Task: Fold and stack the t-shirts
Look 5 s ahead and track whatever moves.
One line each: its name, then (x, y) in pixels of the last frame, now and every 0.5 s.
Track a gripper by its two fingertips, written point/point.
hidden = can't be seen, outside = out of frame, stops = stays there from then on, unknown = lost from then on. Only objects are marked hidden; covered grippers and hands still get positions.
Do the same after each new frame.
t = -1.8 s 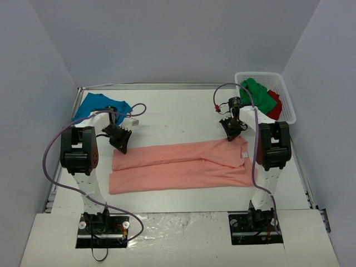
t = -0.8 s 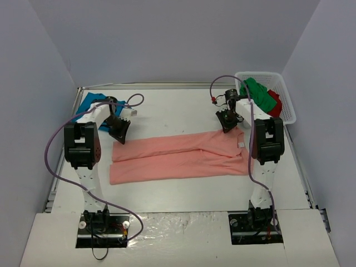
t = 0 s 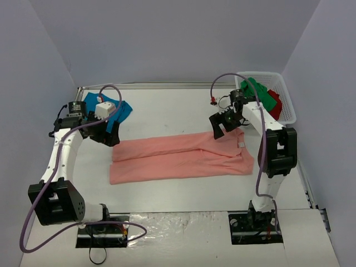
robot's left gripper: (103, 135)/(119, 142) (103, 137)/(119, 143) (103, 138)/(119, 143) (104, 138)/(119, 143) (104, 138)/(119, 143) (104, 138)/(119, 143) (104, 138)/(119, 143) (106, 140)/(120, 146) (124, 153)/(131, 157) (132, 158)/(134, 160) (134, 161)/(134, 161)
robot's right gripper: (215, 138)/(226, 132) (208, 142)/(215, 138) (209, 143)/(211, 142) (210, 144)/(210, 143) (208, 151)/(209, 150) (205, 161)/(206, 160) (202, 170)/(206, 165) (207, 162)/(209, 157) (222, 154)/(223, 154) (223, 156)/(224, 156) (224, 158)/(225, 157)

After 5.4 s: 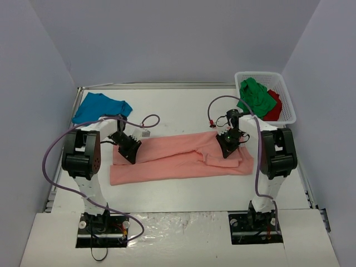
salmon pink t-shirt: (184, 156) (176, 150) (173, 150) (180, 152) (186, 153) (187, 151) stops
robot's left gripper: (134, 164)/(135, 164) (136, 168)/(136, 168) (146, 176)/(147, 177) (165, 186)/(165, 186) (188, 186)/(188, 186) (193, 184)/(193, 184) (190, 173)/(192, 176) (175, 166)/(176, 168) (139, 140)/(139, 141) (126, 142)/(127, 142) (117, 140)/(122, 142)
robot's right gripper: (223, 157)/(224, 157) (213, 132)/(214, 132) (204, 118)/(205, 118) (198, 114)/(199, 114) (186, 113)/(187, 112) (178, 115)/(179, 115) (179, 107)/(182, 105) (199, 94)/(204, 90) (214, 141)/(215, 141) (201, 156)/(202, 155) (195, 168)/(195, 167)

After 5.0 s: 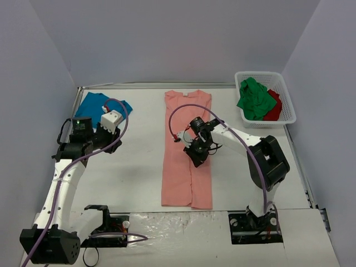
salmon pink t-shirt: (187, 150) (187, 150) (187, 149) (187, 144) (187, 135) (187, 130) stops
robot's left gripper: (117, 140)/(121, 142) (117, 139)/(123, 143) (118, 140)/(123, 143) (118, 140)/(126, 145) (118, 140)/(127, 145) (118, 140)/(127, 145) (117, 138)/(129, 146) (118, 138)/(131, 148) (136, 145)/(145, 159) (153, 158)/(155, 175) (163, 161)/(164, 177)
robot's right gripper: (195, 167)/(195, 166) (191, 173)/(192, 172) (189, 171)/(190, 170) (190, 163)/(190, 163) (189, 154)/(189, 153) (189, 146)/(189, 146) (190, 145)/(191, 143) (203, 151)/(208, 144) (218, 151)/(224, 145) (227, 152)/(236, 146) (231, 151)/(240, 146)

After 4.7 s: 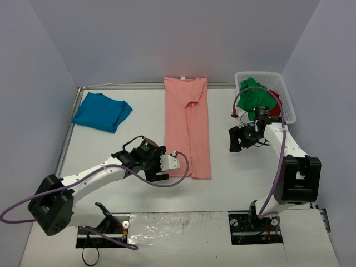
robot's left gripper: (158, 159)/(160, 176) (165, 165)/(165, 180) (165, 166)/(165, 179) (166, 168)/(166, 176) (166, 171)/(166, 173) (167, 174)/(167, 175) (170, 176)/(170, 178) (168, 171)/(168, 172) stops
robot's right gripper: (230, 150)/(239, 146) (231, 151)/(240, 146) (231, 151)/(240, 147) (231, 152)/(240, 147) (231, 152)/(241, 147) (229, 149)/(238, 145) (229, 148)/(232, 143) (220, 164)/(222, 156) (209, 181)/(209, 173) (206, 185)/(205, 177) (205, 185)/(205, 178)

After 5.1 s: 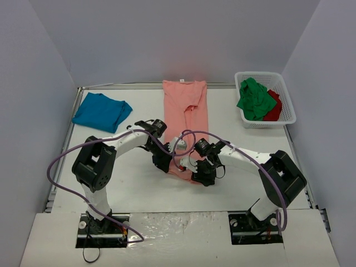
robot's left gripper: (167, 171)/(167, 172) (166, 169)/(166, 170) (165, 166)/(165, 166) (161, 164)/(161, 165) (159, 175)/(158, 176) (162, 167)/(162, 168) (162, 151)/(162, 152) (162, 138)/(162, 139) (163, 132)/(163, 133) (164, 131)/(165, 132) (163, 128)/(165, 133)
robot's right gripper: (205, 185)/(205, 178) (205, 180)/(205, 178) (204, 178)/(205, 177) (205, 178)/(205, 176) (208, 182)/(208, 181) (208, 169)/(208, 168) (206, 154)/(206, 152) (204, 140)/(204, 139) (204, 133)/(204, 132) (204, 132)/(204, 131) (202, 133)/(203, 128)

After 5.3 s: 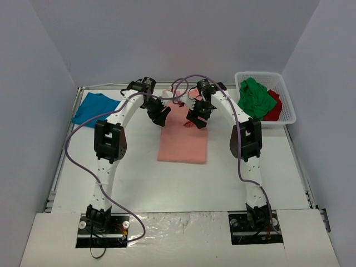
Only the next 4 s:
salmon pink t-shirt: (184, 127) (184, 127) (184, 127) (184, 127) (183, 128) (183, 129) (182, 131) (181, 133) (179, 134)
robot's left gripper: (162, 122)/(165, 127) (158, 144)/(160, 151) (161, 154)/(163, 162) (159, 153)/(160, 161) (159, 156)/(160, 162) (160, 160)/(161, 161) (160, 165)/(160, 166) (158, 167)/(158, 168) (158, 170)/(158, 170)
robot's right gripper: (199, 128)/(202, 117) (210, 134)/(217, 124) (216, 151)/(223, 142) (218, 150)/(226, 142) (218, 150)/(226, 142) (219, 152)/(226, 143) (215, 162)/(218, 152) (205, 173)/(205, 166) (201, 171)/(202, 164)

